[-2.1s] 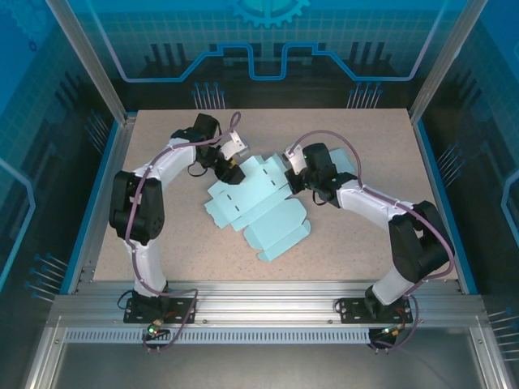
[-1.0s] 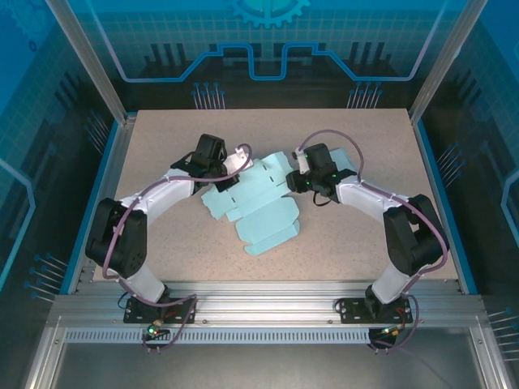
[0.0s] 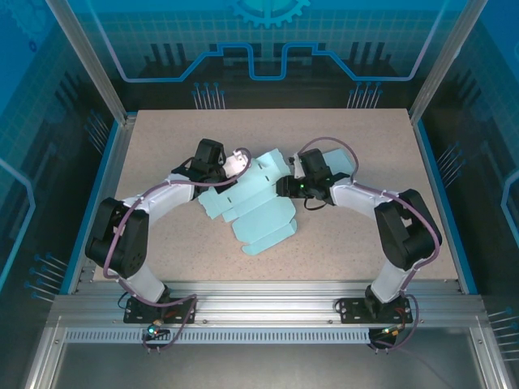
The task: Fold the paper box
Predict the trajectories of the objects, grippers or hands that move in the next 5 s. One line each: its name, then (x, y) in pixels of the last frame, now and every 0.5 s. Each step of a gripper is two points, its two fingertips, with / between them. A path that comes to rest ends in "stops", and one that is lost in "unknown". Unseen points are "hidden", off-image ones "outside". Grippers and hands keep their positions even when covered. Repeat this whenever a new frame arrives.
robot's left gripper: (232, 172)/(232, 172) (232, 172)/(232, 172) (232, 171)/(232, 172) (235, 170)/(235, 171) (239, 163)/(239, 163) (239, 161)/(239, 162) (239, 164)/(239, 164) (243, 167)/(243, 167) stops
robot's right gripper: (278, 188)/(287, 188) (274, 181)/(283, 181) (260, 188)/(269, 187) (267, 179)/(278, 178) (302, 159)/(311, 161) (288, 164)/(296, 164) (278, 172)/(286, 169) (275, 183)/(281, 180) (267, 189)/(274, 185) (262, 187)/(271, 182) (266, 182)/(270, 180)

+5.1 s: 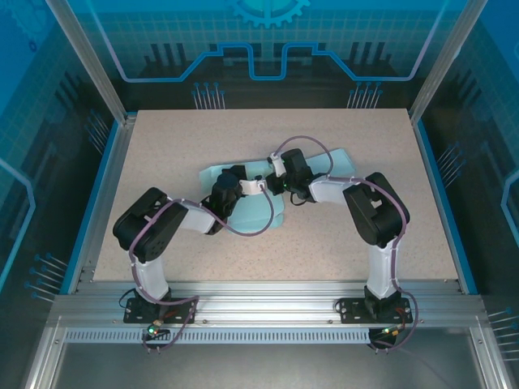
light blue foldable paper box: (249, 193) (261, 198) (263, 201) (264, 202) (264, 202) (264, 202) (265, 201) (266, 201) (265, 200) (261, 201) (260, 202)
robot's left gripper: (243, 167)/(244, 168) (229, 142)/(252, 162) (199, 153)/(229, 152) (226, 174)/(250, 172) (208, 191)/(231, 187) (203, 194)/(226, 189) (211, 191)/(233, 187) (213, 194)/(235, 188) (213, 190)/(238, 181) (204, 212)/(229, 201) (214, 214)/(232, 204)
robot's right gripper: (268, 180)/(271, 179) (276, 179)/(277, 179) (279, 183)/(280, 183) (279, 182)/(280, 182) (278, 182)/(279, 182) (278, 183)/(279, 182) (280, 183)/(281, 182) (282, 185)/(284, 184) stops

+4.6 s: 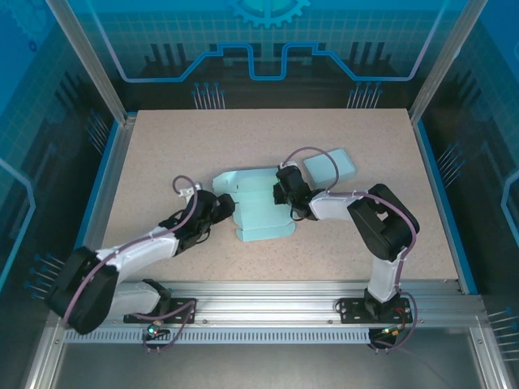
robot's left gripper: (203, 212)/(227, 201) (221, 215)/(237, 205) (232, 200)/(248, 191) (236, 191)/(252, 187) (238, 192)/(254, 188) (217, 189)/(237, 185) (179, 179)/(193, 171) (197, 183)/(210, 176) (212, 185)/(225, 179) (213, 188)/(226, 183) (207, 208)/(223, 201)

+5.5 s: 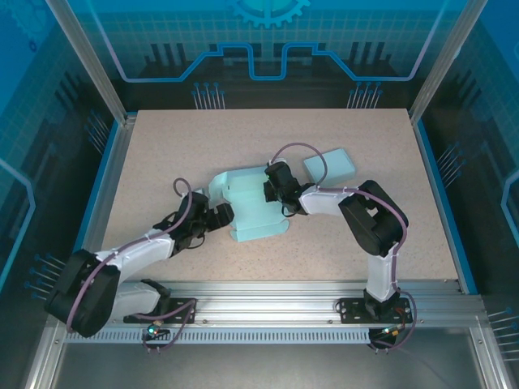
robot's left gripper: (206, 220)/(228, 212) (200, 226)/(222, 217) (199, 227)/(220, 217) (199, 227)/(218, 219) (194, 222)/(213, 212) (184, 204)/(199, 195) (175, 185)/(187, 179) (203, 175)/(213, 170) (209, 177)/(220, 171) (202, 186)/(211, 180) (176, 182)/(187, 175)

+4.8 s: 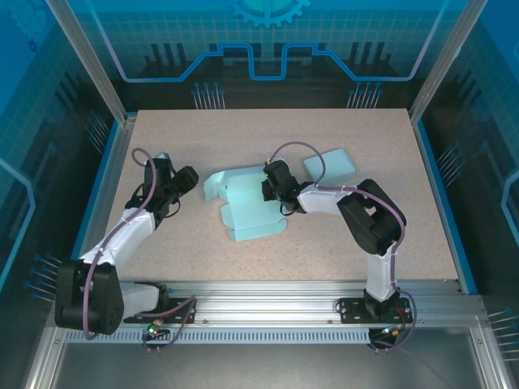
robot's left gripper: (180, 182)/(192, 174) (187, 194)/(197, 188) (210, 187)/(221, 183) (215, 188)/(226, 186) (216, 194)/(228, 194) (217, 189)/(230, 189) (220, 188)/(233, 190) (228, 188)/(240, 190) (225, 183)/(232, 184) (225, 182)/(227, 182) (226, 205)/(228, 204)
robot's right gripper: (269, 184)/(271, 184) (269, 185)/(271, 184) (269, 184)/(271, 184) (270, 184)/(272, 184) (270, 184)/(272, 184) (271, 184)/(273, 183) (273, 183)/(274, 183) (271, 184)/(273, 184) (271, 184)/(273, 184) (270, 185)/(272, 184) (274, 196)/(275, 195)

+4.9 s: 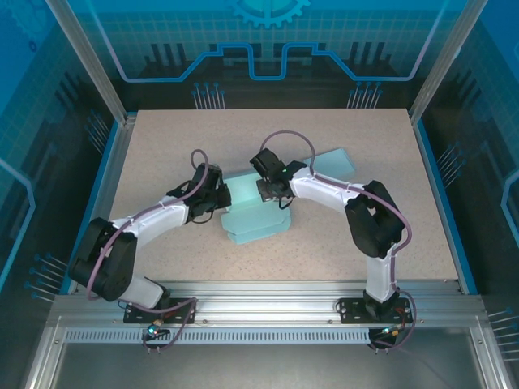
light blue foldable paper box: (254, 205) (259, 220) (262, 216) (264, 211) (265, 211) (256, 216) (251, 218) (247, 212) (236, 212) (236, 205) (251, 194)
robot's left gripper: (224, 196)/(226, 196) (230, 218)/(232, 217) (231, 217)/(232, 216) (232, 216)/(234, 216) (233, 216)/(234, 216) (226, 218)/(228, 218) (225, 215)/(226, 215) (226, 209)/(228, 209) (214, 206)/(215, 207) (211, 202)/(212, 203) (241, 174)/(242, 175)
robot's right gripper: (271, 189)/(273, 189) (278, 205)/(280, 204) (277, 203)/(282, 200) (280, 201)/(283, 199) (280, 202)/(283, 200) (272, 205)/(289, 196) (272, 200)/(292, 194) (272, 207)/(291, 203) (277, 198)/(296, 196) (284, 195)/(305, 193) (296, 191)/(318, 191)

